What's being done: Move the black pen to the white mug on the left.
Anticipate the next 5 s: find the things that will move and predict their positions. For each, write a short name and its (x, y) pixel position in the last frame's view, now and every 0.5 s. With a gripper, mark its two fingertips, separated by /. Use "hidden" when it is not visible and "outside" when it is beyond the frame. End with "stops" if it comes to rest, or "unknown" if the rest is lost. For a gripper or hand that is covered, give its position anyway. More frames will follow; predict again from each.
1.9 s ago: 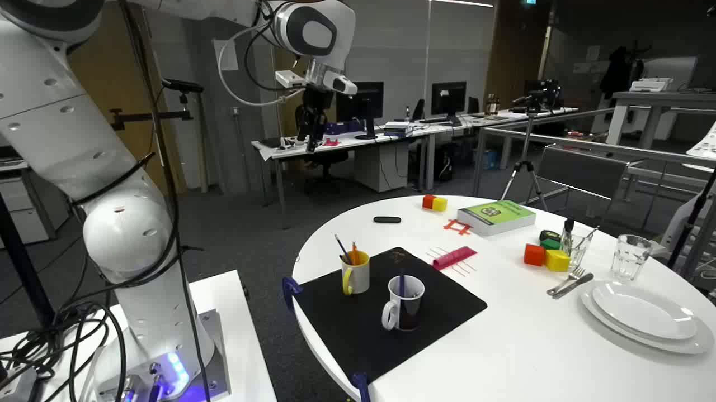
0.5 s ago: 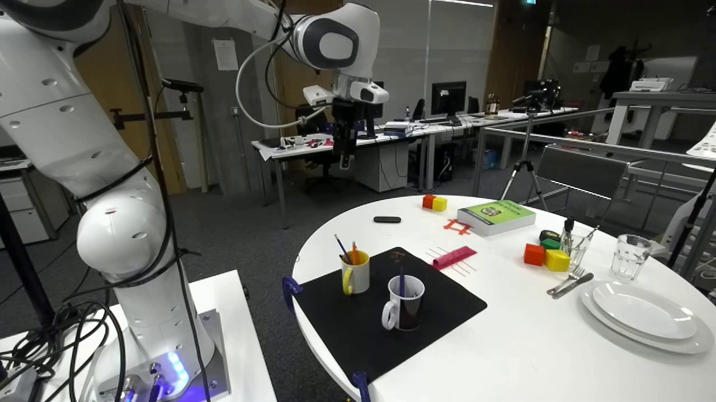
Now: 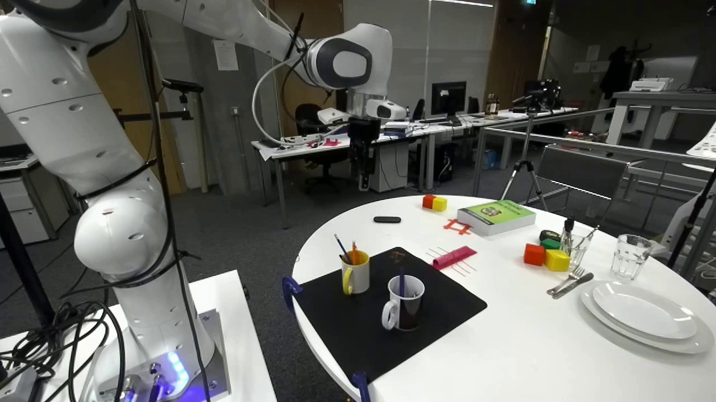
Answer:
gripper: (365, 190)/(355, 179) (385, 209)/(367, 199) (397, 215)/(369, 206) (396, 208)/(367, 202) (406, 211)/(374, 208) (421, 228)/(387, 224) (424, 251)/(388, 245) (423, 255)/(387, 249) (418, 253)/(383, 251) (422, 265)/(388, 265) (416, 273)/(391, 273)

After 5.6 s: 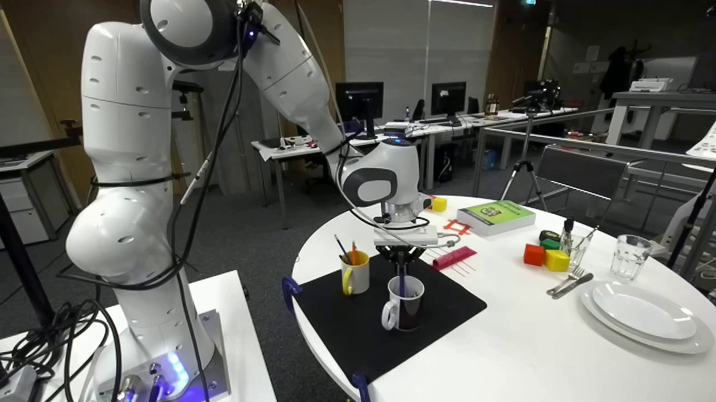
dark pen: (403, 294) (406, 285) (407, 258) (396, 223) (378, 213) (359, 220) (356, 225) (361, 237) (362, 249) (360, 259) (358, 263)
gripper: (405, 274)/(401, 274) (406, 271)/(402, 271) (412, 242)/(408, 242) (401, 204)/(397, 205) (381, 193)/(377, 193) (361, 202)/(357, 202) (361, 206)/(357, 205) (364, 217)/(360, 217) (365, 226)/(362, 226) (364, 236)/(360, 236) (362, 244)/(356, 244)

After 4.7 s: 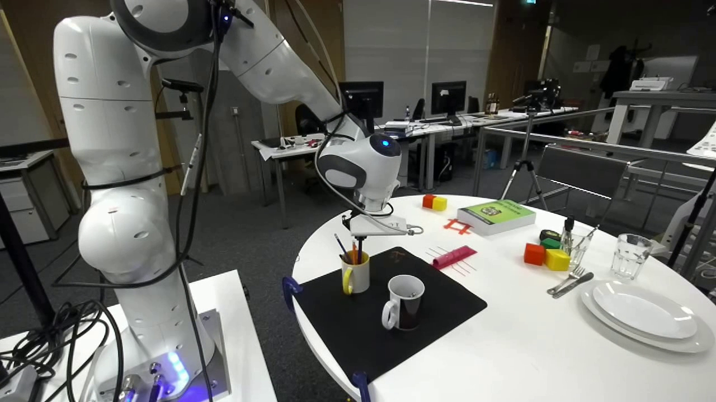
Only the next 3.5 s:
gripper: (362, 239)/(359, 239) (365, 244)/(354, 244) (379, 231)/(352, 233) (380, 212)/(349, 216) (373, 202)/(340, 202) (368, 192)/(333, 188) stops

